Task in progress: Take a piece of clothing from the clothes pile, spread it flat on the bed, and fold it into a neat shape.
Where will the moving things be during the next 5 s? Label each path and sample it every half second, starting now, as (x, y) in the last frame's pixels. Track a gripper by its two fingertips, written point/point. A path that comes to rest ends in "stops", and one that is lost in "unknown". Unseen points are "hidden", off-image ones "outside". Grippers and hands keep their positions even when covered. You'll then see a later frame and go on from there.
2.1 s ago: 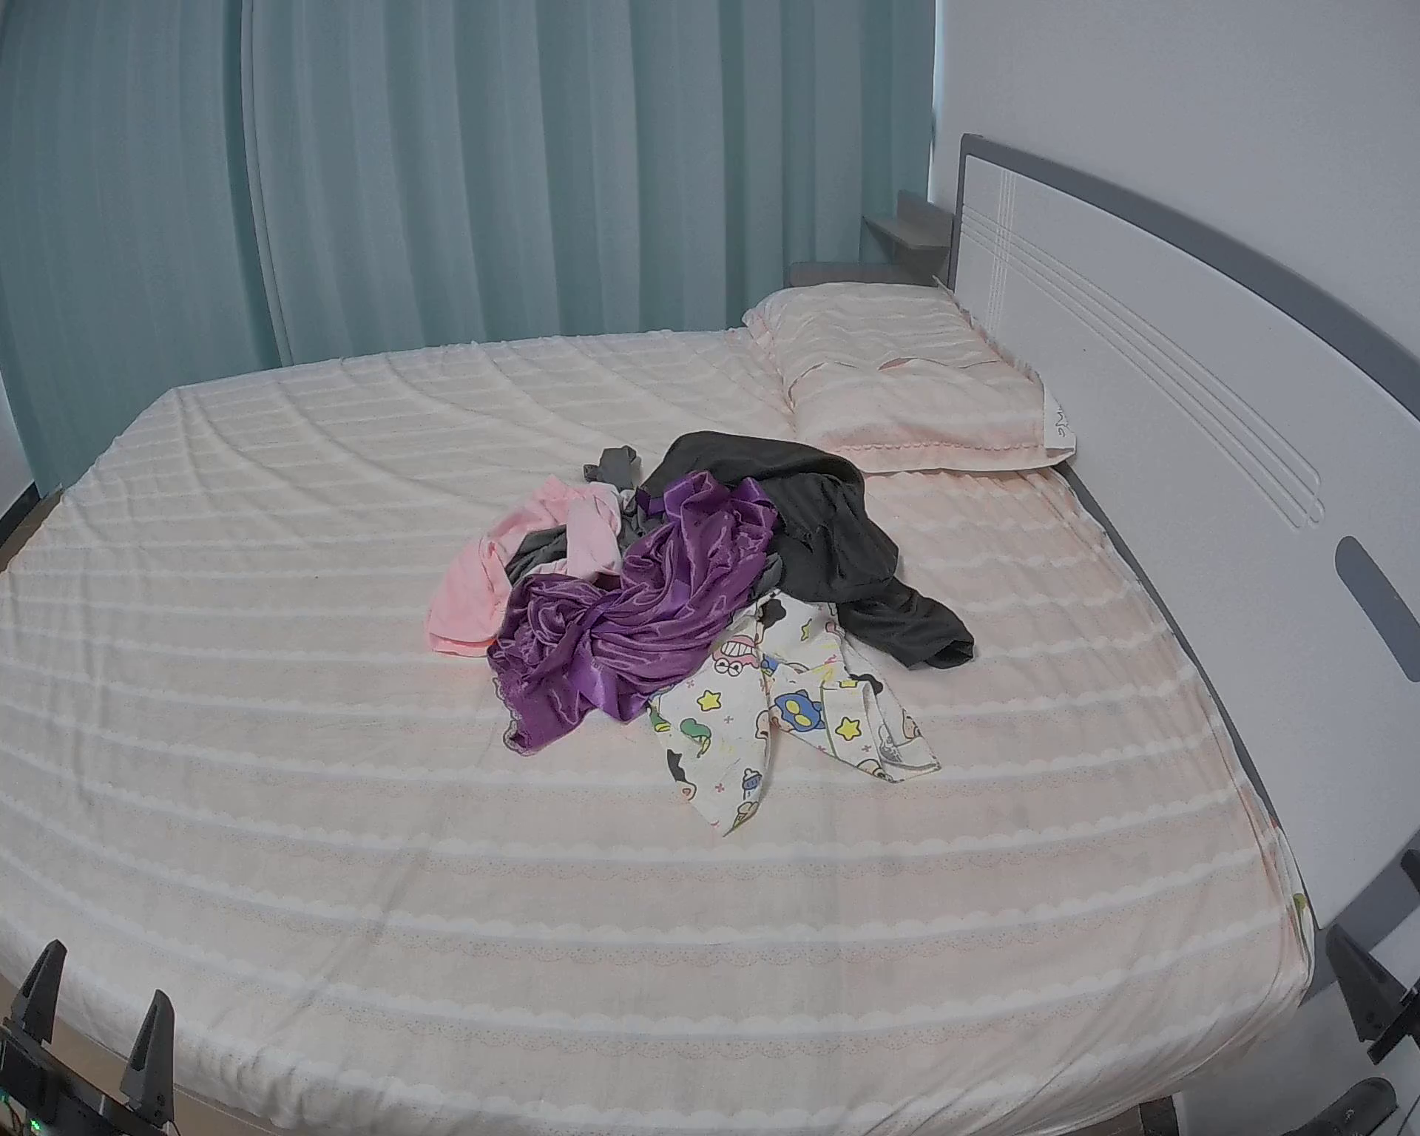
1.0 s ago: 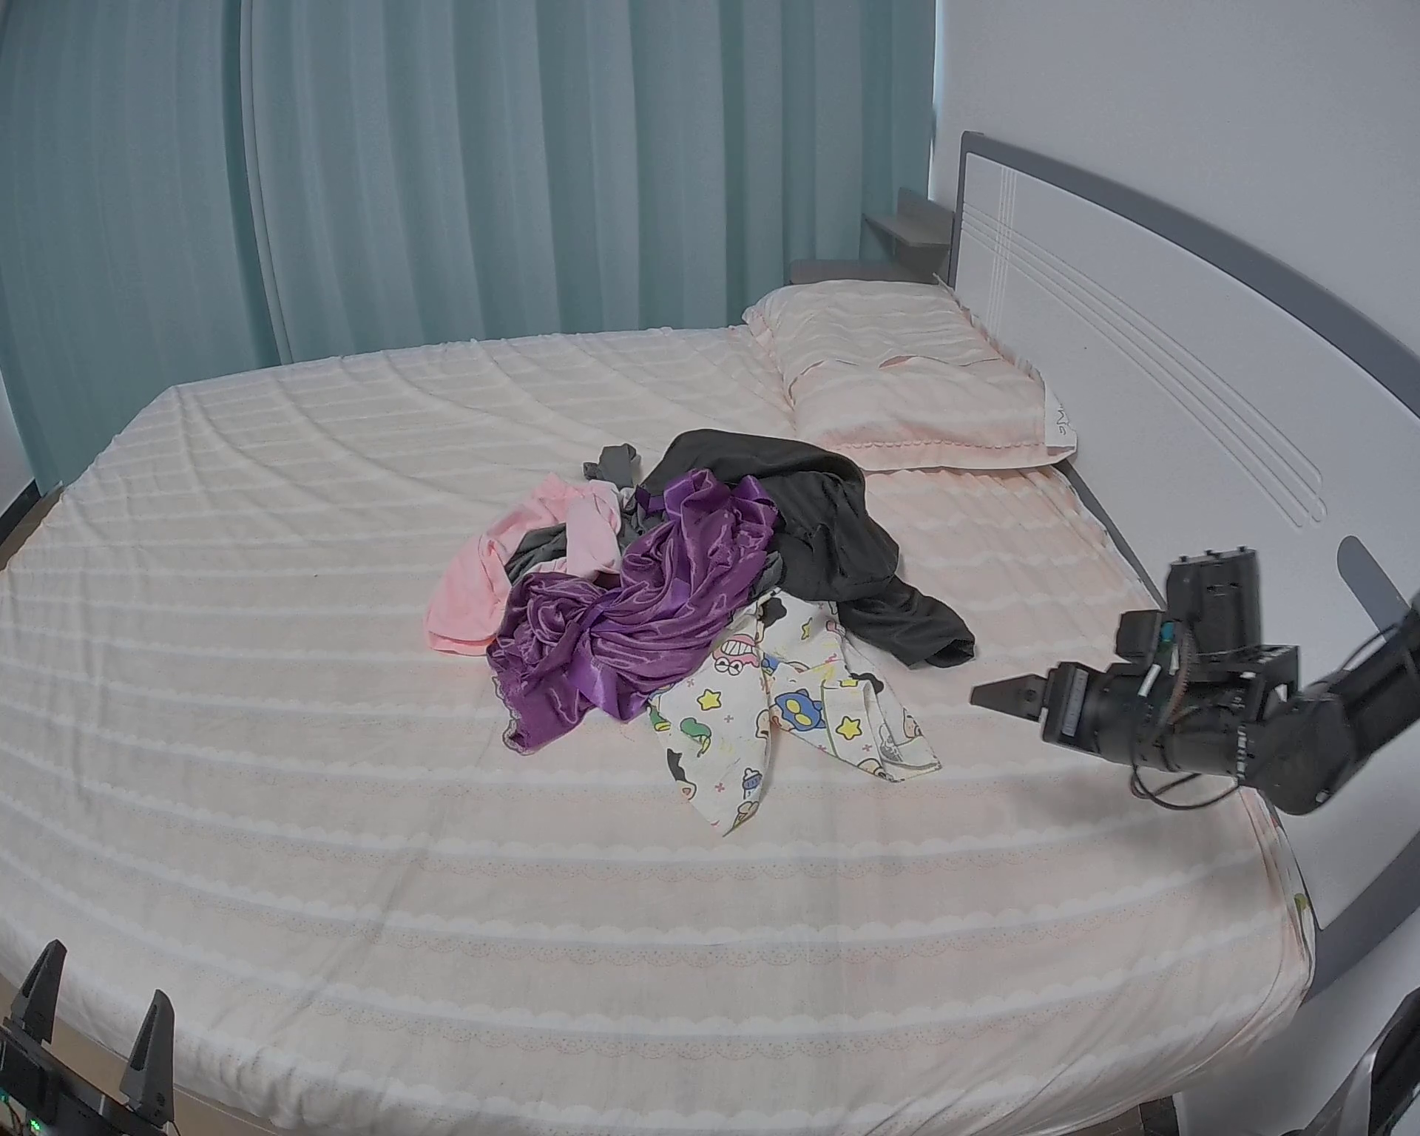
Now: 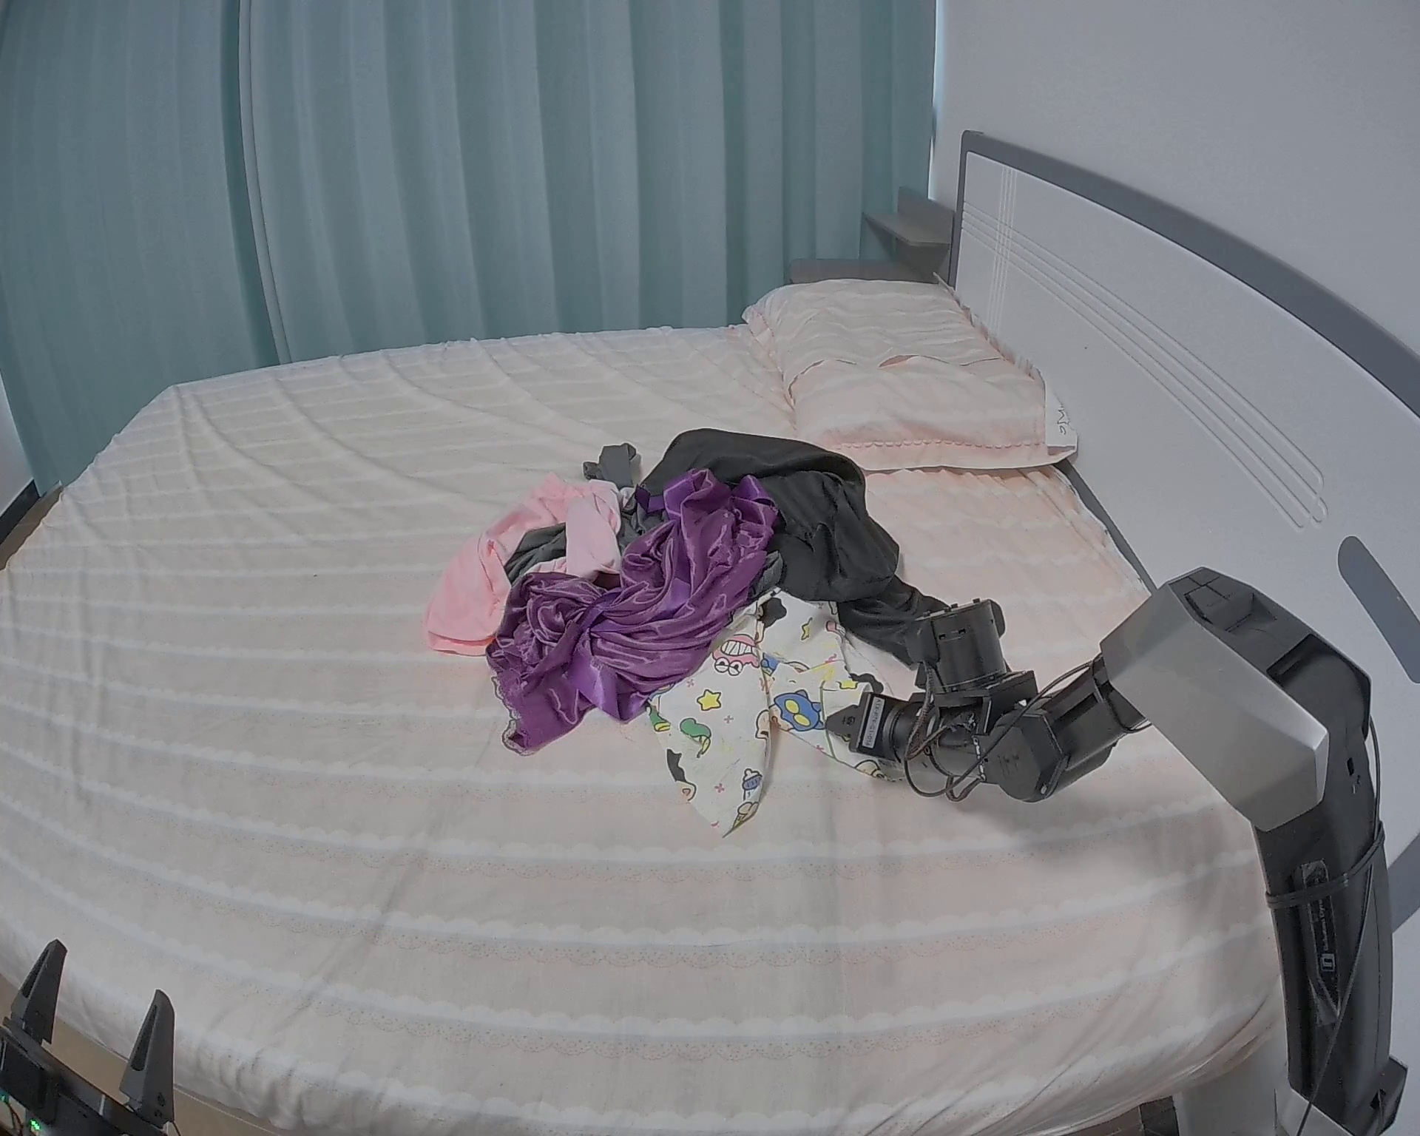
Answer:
white cartoon-print pajama shirt: (777, 692) (772, 694) (791, 707) (822, 726) (857, 746) (892, 765) (927, 737) (958, 734) (985, 768) (987, 775) (990, 783)
robot's left gripper: (63, 945)/(160, 993) (63, 945)/(160, 993) (62, 945)/(160, 993) (63, 944)/(162, 995) (85, 869)/(190, 968) (272, 814)/(374, 904) (516, 790)/(638, 826) (646, 796)/(773, 817) (663, 781)/(787, 786) (669, 789)/(787, 789) (672, 800)/(725, 794)
robot's right gripper: (832, 723)/(898, 742) (861, 748)/(866, 749) (911, 801)/(916, 802) (995, 822)/(1000, 823) (1069, 815)/(1073, 815) (1098, 773)/(1100, 773) (1128, 651)/(1129, 653) (1137, 584)/(1137, 587) (1175, 618)/(1172, 619) (1222, 559)/(1218, 562) (1194, 547)/(1192, 551)

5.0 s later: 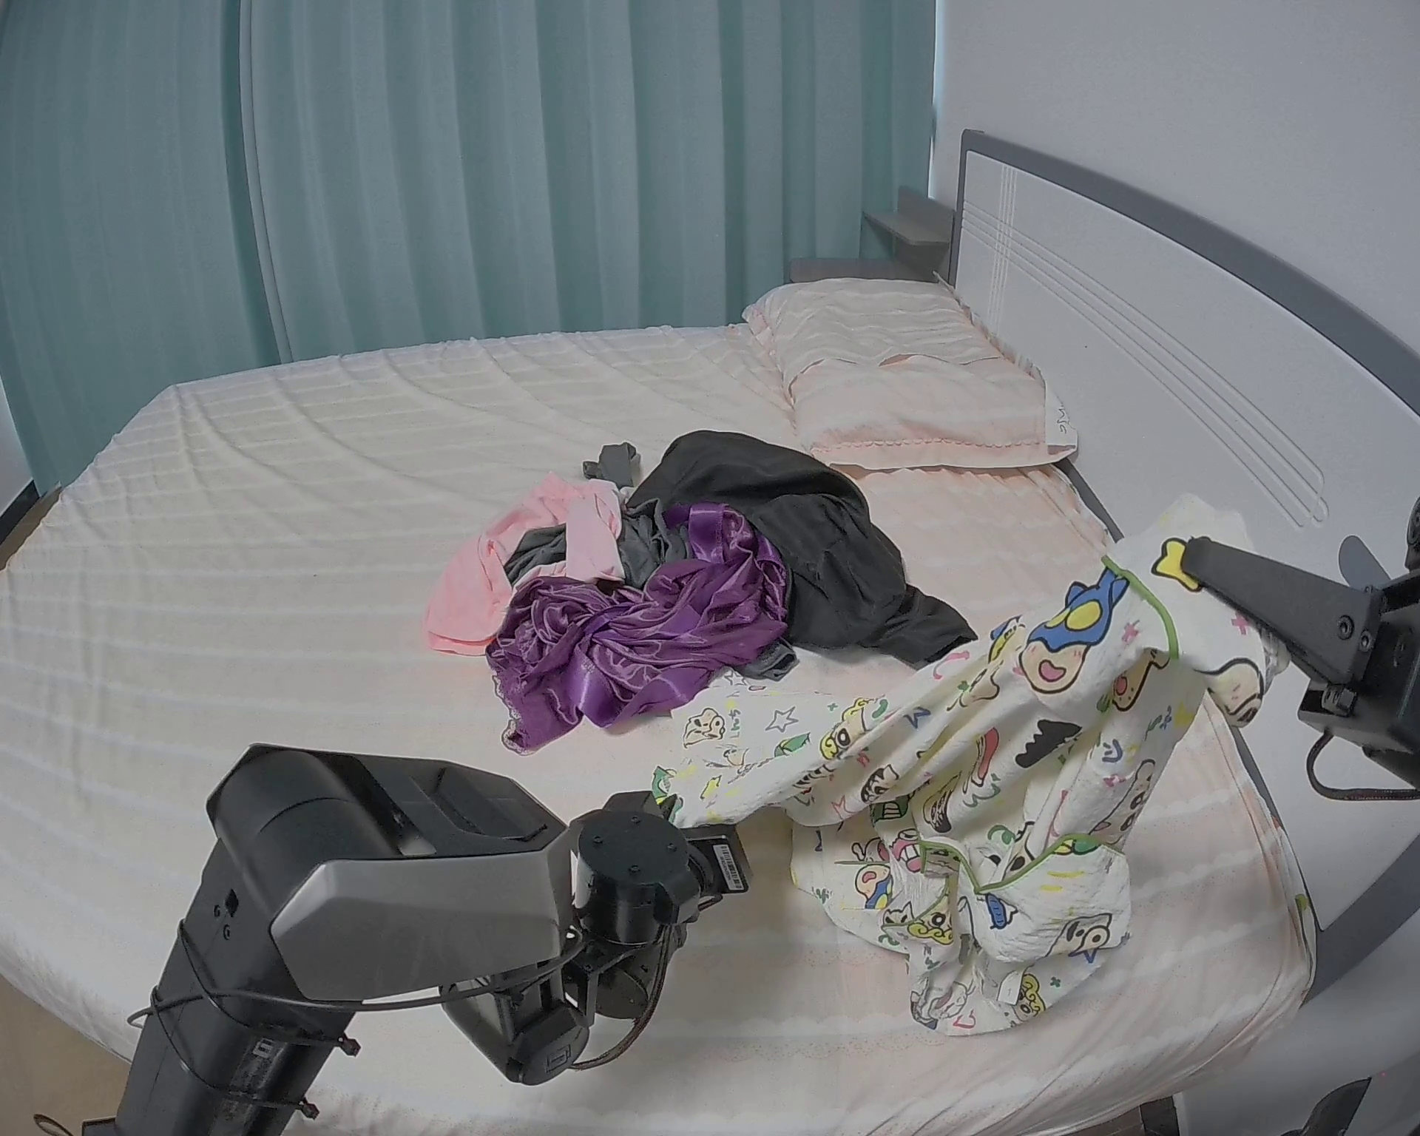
white cartoon-print pajama shirt: (990, 783) (953, 796) (913, 742) (868, 748) (821, 774) (775, 800) (768, 796) (770, 784) (778, 774) (805, 775) (832, 776)
robot's left gripper: (672, 800)/(725, 794) (621, 792)/(625, 792) (484, 641)/(489, 639) (367, 488)/(372, 486) (375, 549)/(380, 548) (410, 670)/(415, 668) (412, 684)/(416, 683) (416, 683)/(420, 682) (411, 679)/(415, 677) stops
robot's right gripper: (1194, 547)/(1192, 551) (1172, 580)/(1172, 583) (1139, 527)/(1141, 531) (1139, 374)/(1143, 380) (1090, 511)/(1095, 514) (1044, 629)/(1049, 632) (1049, 655)/(1055, 657) (1057, 649)/(1062, 651) (1059, 646)/(1064, 648) (1064, 638)/(1069, 641) (1074, 627)/(1079, 630)

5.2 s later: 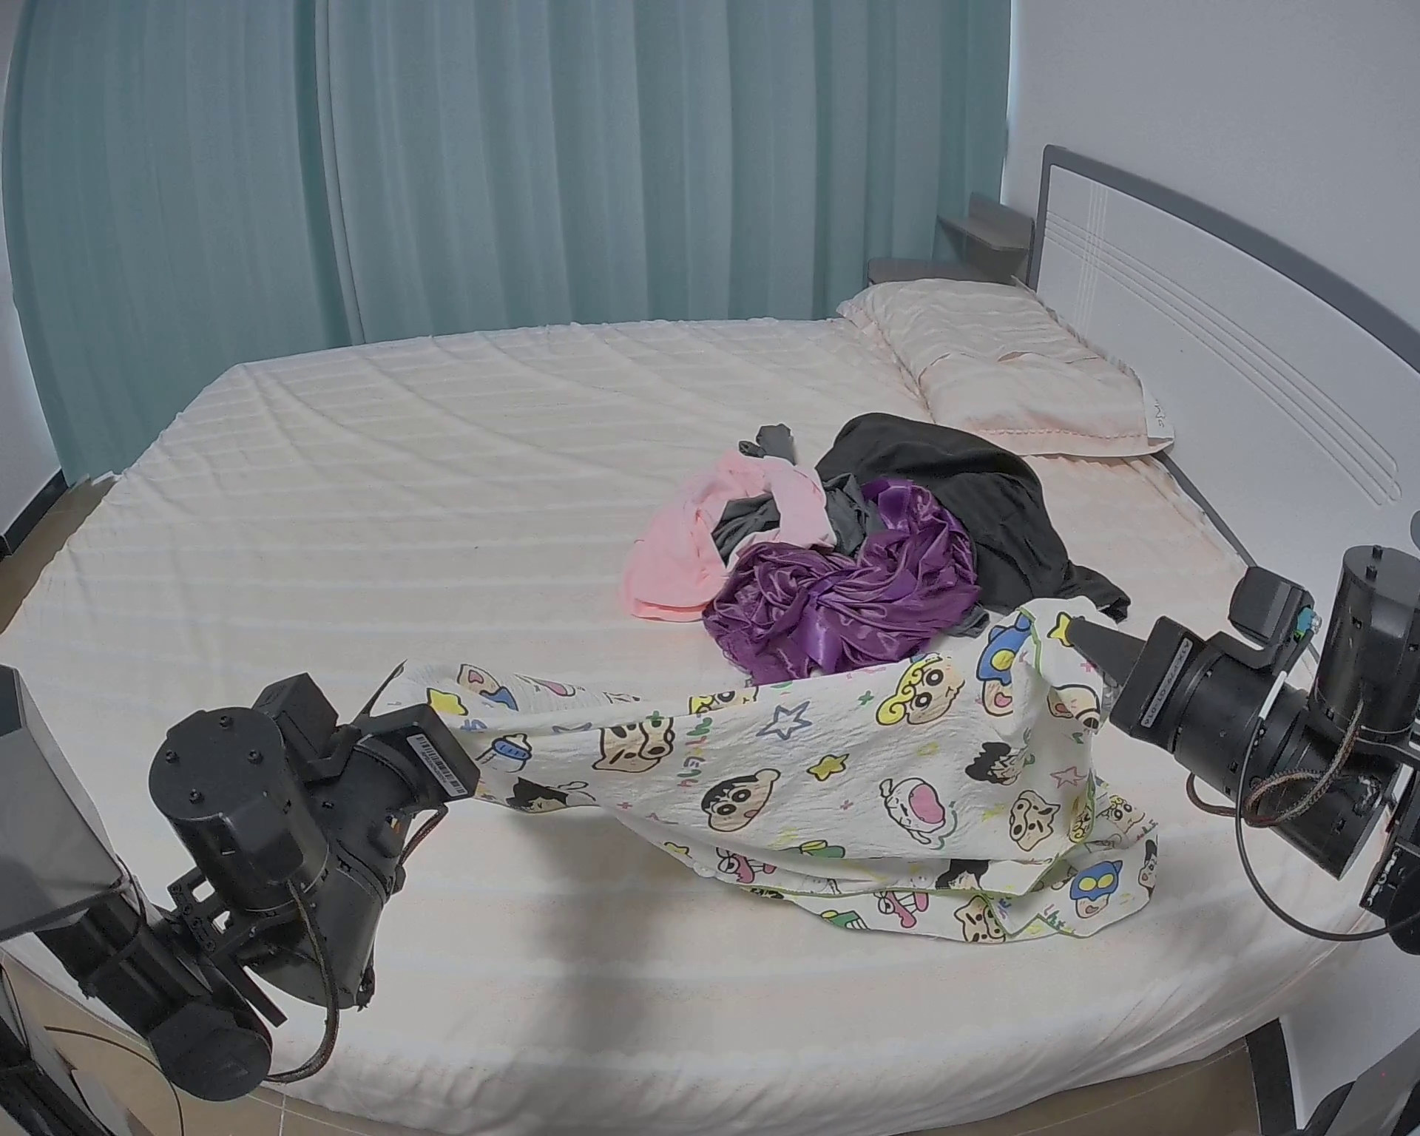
white cartoon-print pajama shirt: (843, 777) (845, 780) (849, 781) (854, 781) (870, 774) (845, 722) (820, 669) (768, 653) (758, 660) (735, 708) (715, 764)
robot's left gripper: (410, 671)/(415, 670) (410, 672)/(415, 670) (410, 673)/(415, 671) (415, 673)/(419, 671) (423, 674)/(428, 673) (398, 631)/(403, 629) (294, 530)/(299, 528) (199, 453)/(203, 449) (246, 491)/(250, 488) (325, 491)/(330, 488) (380, 574)/(388, 571)
robot's right gripper: (1074, 627)/(1079, 630) (1075, 625)/(1080, 627) (1079, 619)/(1084, 622) (1085, 611)/(1089, 614) (1106, 598)/(1110, 601) (1191, 544)/(1194, 548) (1317, 415)/(1317, 419) (1329, 323)/(1327, 328) (1146, 302)/(1149, 307) (1064, 366)/(1069, 370) (972, 480)/(977, 483)

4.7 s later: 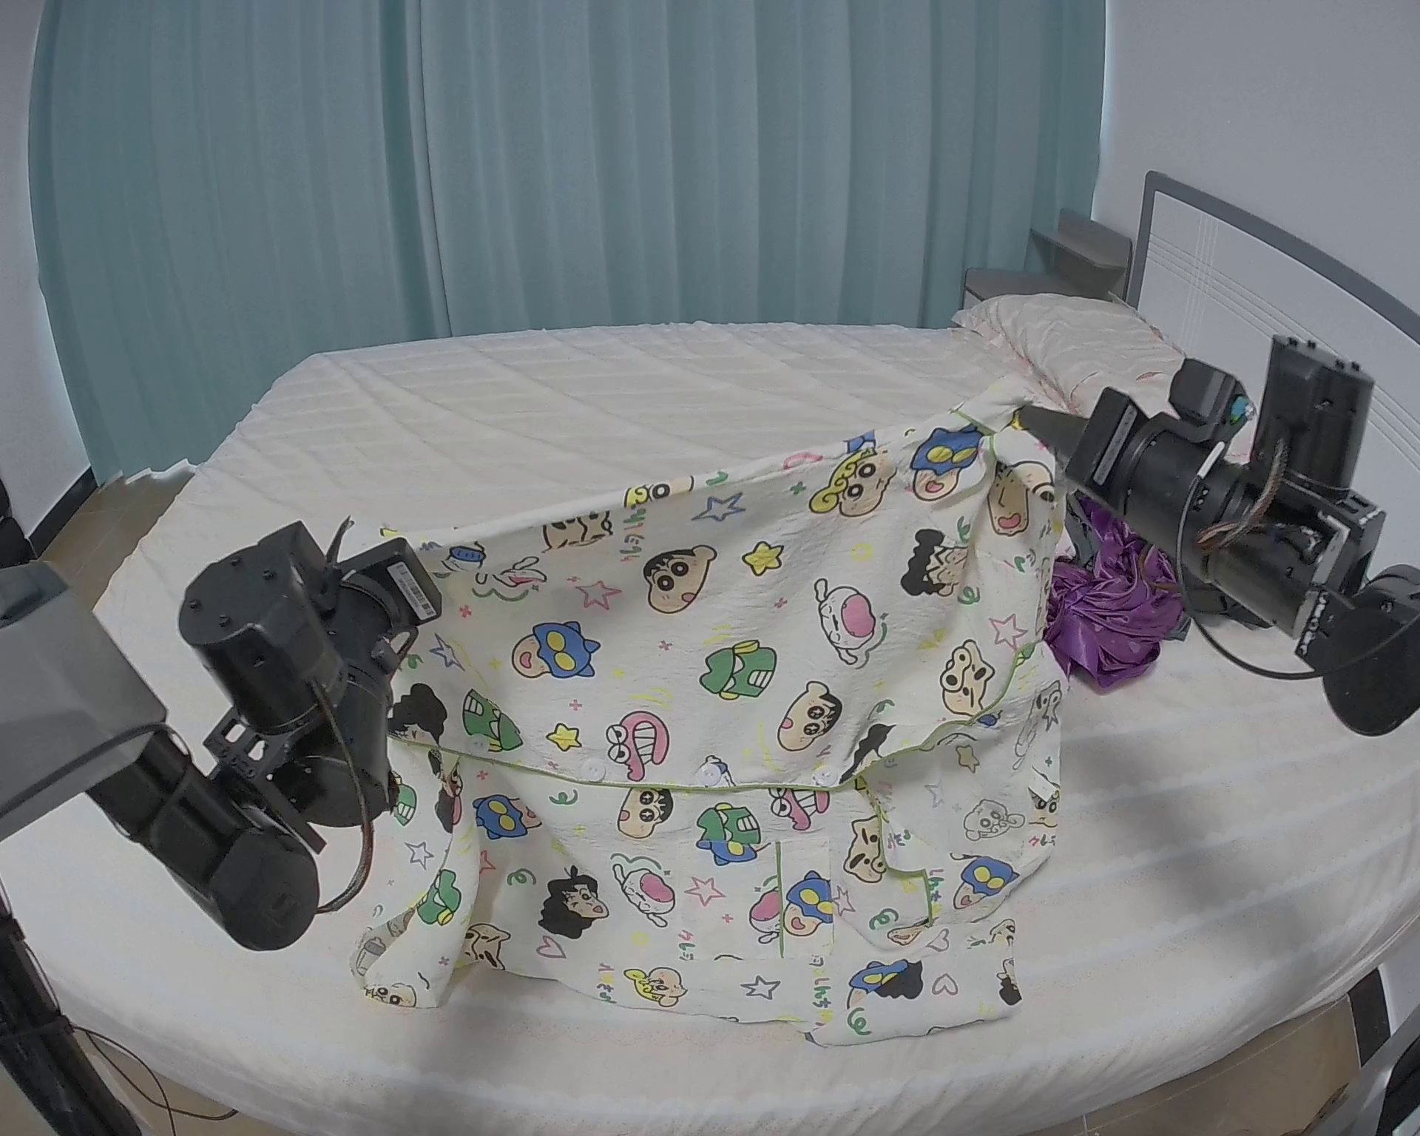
white cartoon-print pajama shirt: (723, 732) (710, 785) (697, 821) (696, 820) (695, 823) (695, 823) (695, 823) (695, 823) (728, 823) (753, 823) (757, 823)
robot's left gripper: (352, 529)/(357, 527) (369, 588)/(439, 560) (329, 608)/(418, 574) (314, 562)/(400, 531) (306, 554)/(385, 512) (337, 641)/(415, 586) (347, 795)/(430, 731) (352, 836)/(434, 766) (352, 852)/(437, 785) (367, 880)/(456, 819) (430, 920)/(510, 853)
robot's right gripper: (1028, 415)/(1033, 419) (920, 483)/(961, 509) (909, 491)/(981, 547) (950, 602)/(1021, 652) (986, 670)/(1053, 718) (990, 737)/(1056, 779) (981, 781)/(1046, 817) (995, 795)/(999, 797) (1069, 782)/(1072, 784) (1102, 760)/(1120, 778) (1106, 744)/(1148, 807)

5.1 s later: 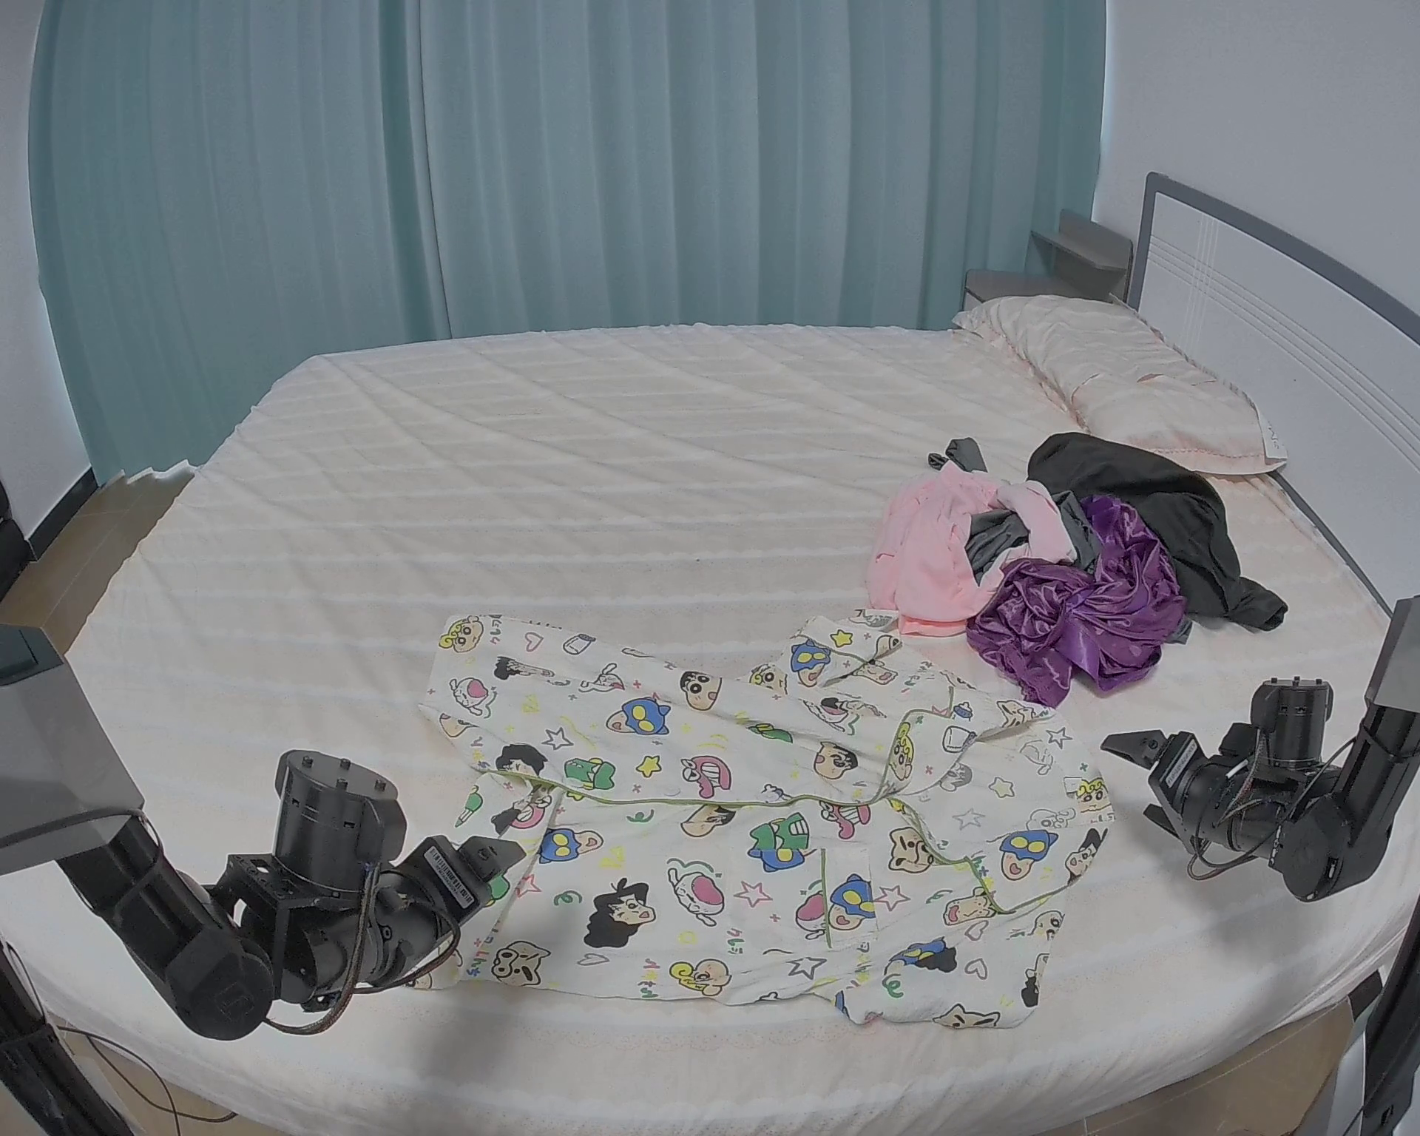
robot's left gripper: (437, 923)/(516, 854) (425, 923)/(499, 850) (372, 836)/(401, 739) (340, 854)/(370, 758) (336, 948)/(411, 898) (360, 950)/(424, 887) (388, 937)/(390, 935) (357, 1014)/(360, 1011) (359, 1051)/(362, 1049) (322, 997)/(394, 944) (397, 794)/(465, 711)
robot's right gripper: (1108, 744)/(1148, 808) (1105, 750)/(1146, 815) (1103, 752)/(1144, 816) (1103, 753)/(1144, 818) (1101, 756)/(1142, 820) (1097, 758)/(1138, 822) (1097, 758)/(1138, 822) (1096, 761)/(1137, 825) stops

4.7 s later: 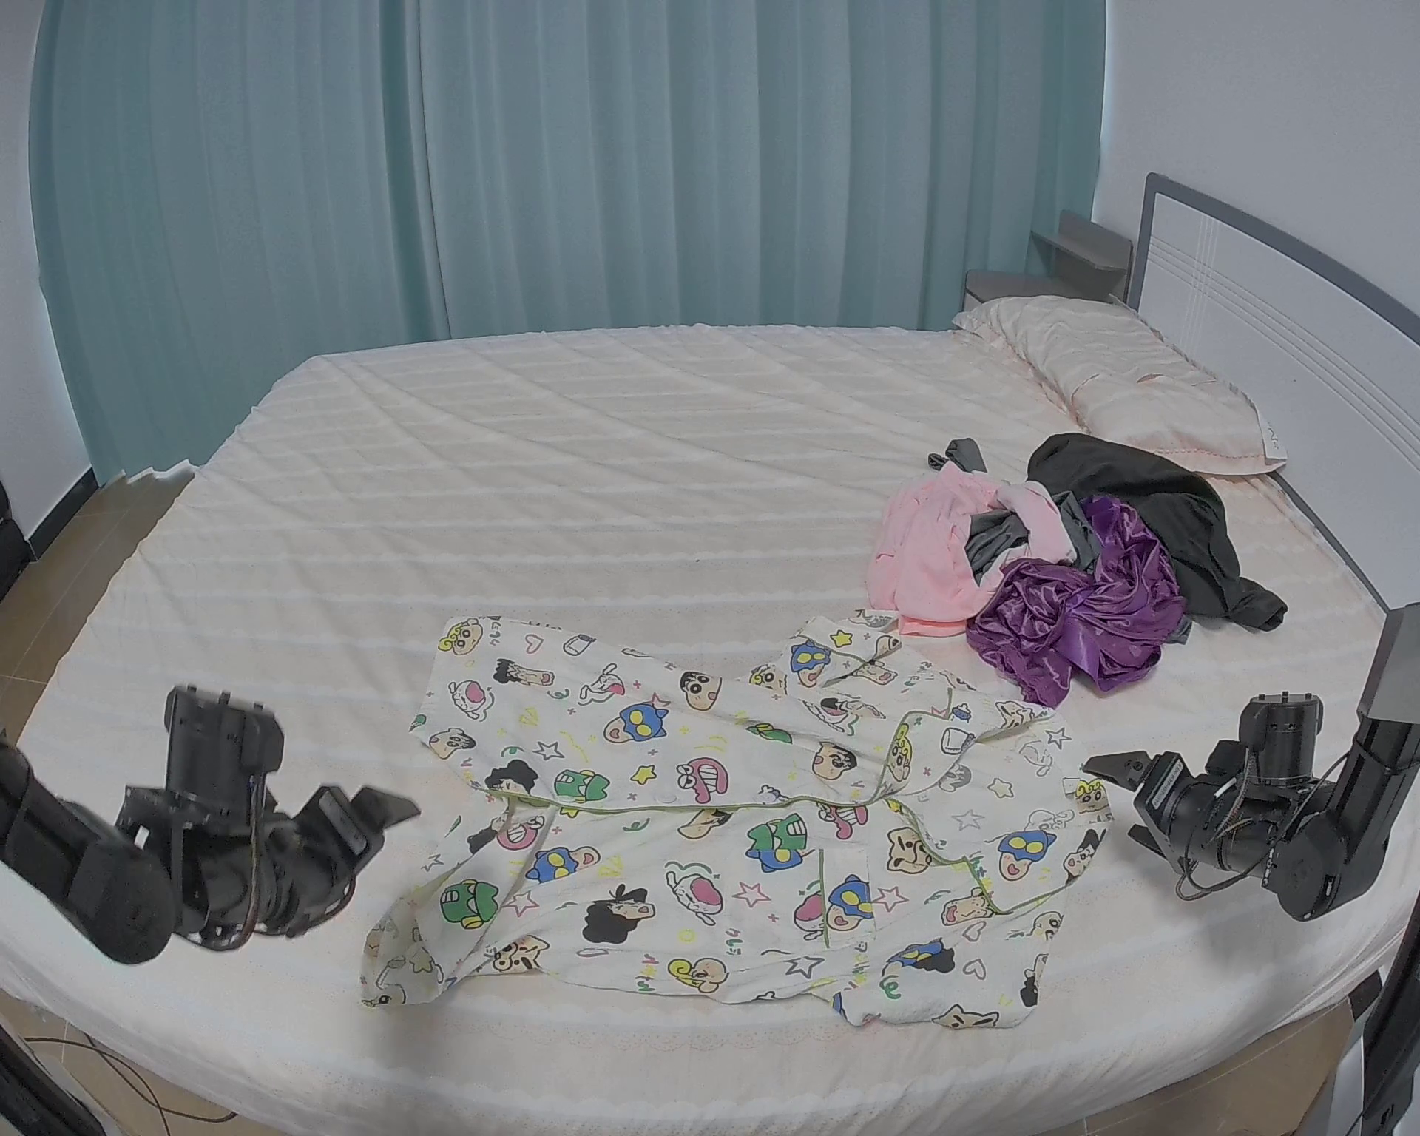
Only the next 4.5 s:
robot's left gripper: (341, 896)/(413, 820) (425, 795)/(492, 716) (441, 802)/(506, 728) (474, 771)/(514, 726) (486, 759)/(489, 757) (475, 747)/(484, 743) (467, 715)/(558, 675) (486, 735)/(569, 691) (456, 699)/(533, 635) (468, 785)/(532, 703)

